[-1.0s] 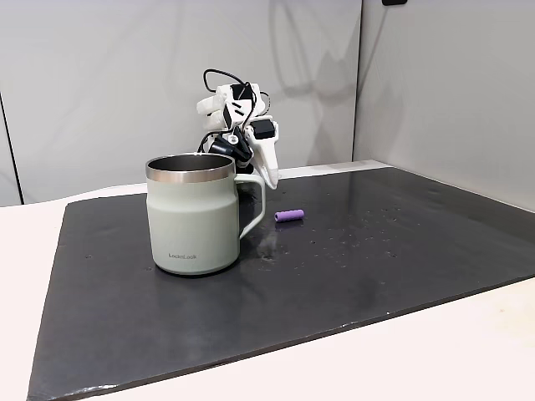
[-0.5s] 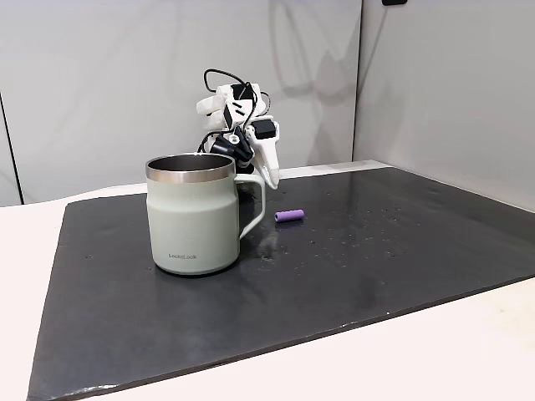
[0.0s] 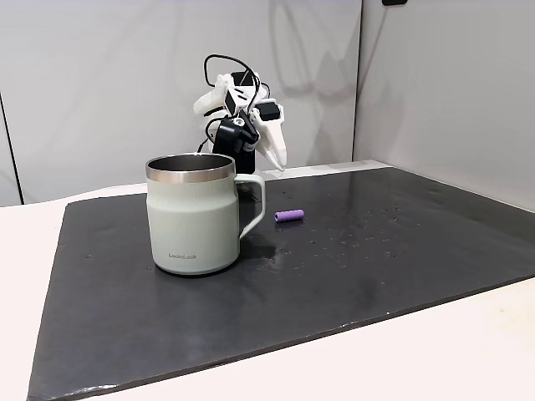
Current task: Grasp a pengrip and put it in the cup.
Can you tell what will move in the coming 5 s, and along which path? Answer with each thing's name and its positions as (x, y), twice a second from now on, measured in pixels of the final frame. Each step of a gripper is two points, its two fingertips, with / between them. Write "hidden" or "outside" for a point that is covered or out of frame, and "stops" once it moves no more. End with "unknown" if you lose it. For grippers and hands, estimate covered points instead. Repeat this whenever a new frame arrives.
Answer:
purple pen grip: (289, 216) (289, 216) (289, 216) (289, 216) (289, 216) (289, 215) (289, 211) (290, 184) (295, 124) (278, 86) (214, 65)
white robot gripper: (283, 170)/(281, 170) (288, 144)/(285, 145) (288, 155)/(282, 157) (289, 173)/(281, 174) (293, 204)/(285, 200) (292, 222)/(285, 215) (288, 216)/(286, 211) (289, 187)/(287, 185) (294, 126)/(291, 126) (277, 88)/(275, 91) (211, 67)/(213, 72)

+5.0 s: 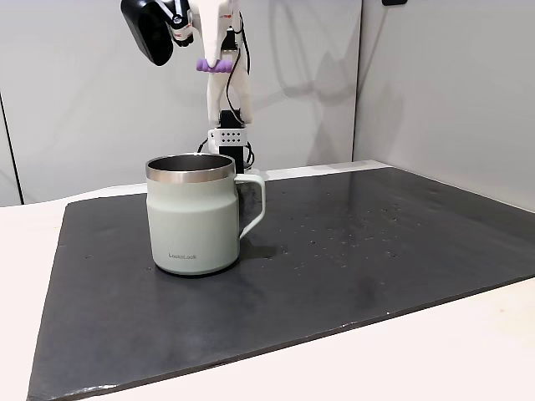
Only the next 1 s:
purple pen grip: (214, 65) (189, 82) (194, 90)
white robot gripper: (211, 67)/(213, 72) (186, 84)/(188, 89) (191, 90)/(193, 97)

